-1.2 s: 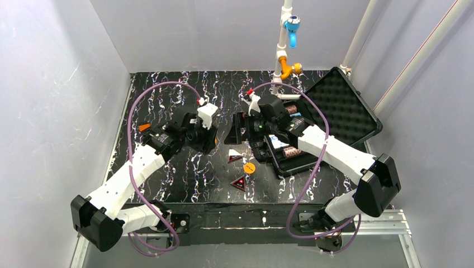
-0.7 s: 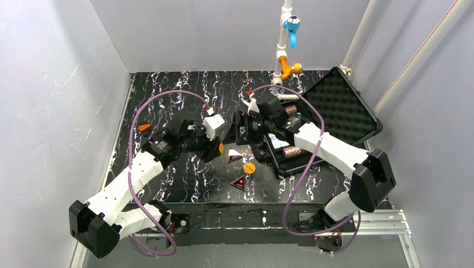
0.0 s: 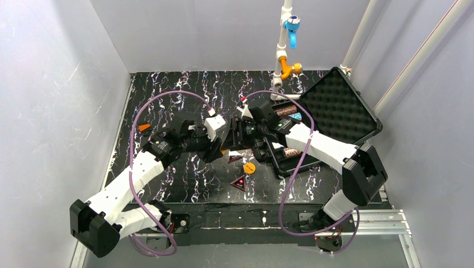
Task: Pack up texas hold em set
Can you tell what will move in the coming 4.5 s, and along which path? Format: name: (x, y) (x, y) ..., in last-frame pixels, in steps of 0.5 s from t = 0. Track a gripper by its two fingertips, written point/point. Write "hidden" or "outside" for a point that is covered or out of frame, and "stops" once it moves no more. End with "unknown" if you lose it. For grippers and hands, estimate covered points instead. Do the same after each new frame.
orange round poker button: (224, 150) (225, 150) (226, 150) (246, 127) (272, 127) (279, 127) (278, 131) (276, 135) stops
left gripper: (221, 154)/(224, 147) (221, 155)/(225, 147) (221, 158)/(227, 142) (204, 163)/(213, 144) (182, 149)/(196, 150) (175, 145)/(187, 148) stops
right gripper: (223, 150)/(230, 136) (223, 151)/(228, 142) (224, 151)/(227, 147) (247, 129)/(248, 124) (273, 130)/(273, 125) (281, 130)/(280, 126) (279, 133)/(278, 130) (278, 136)/(277, 133) (281, 138)/(275, 132) (284, 139)/(274, 131)

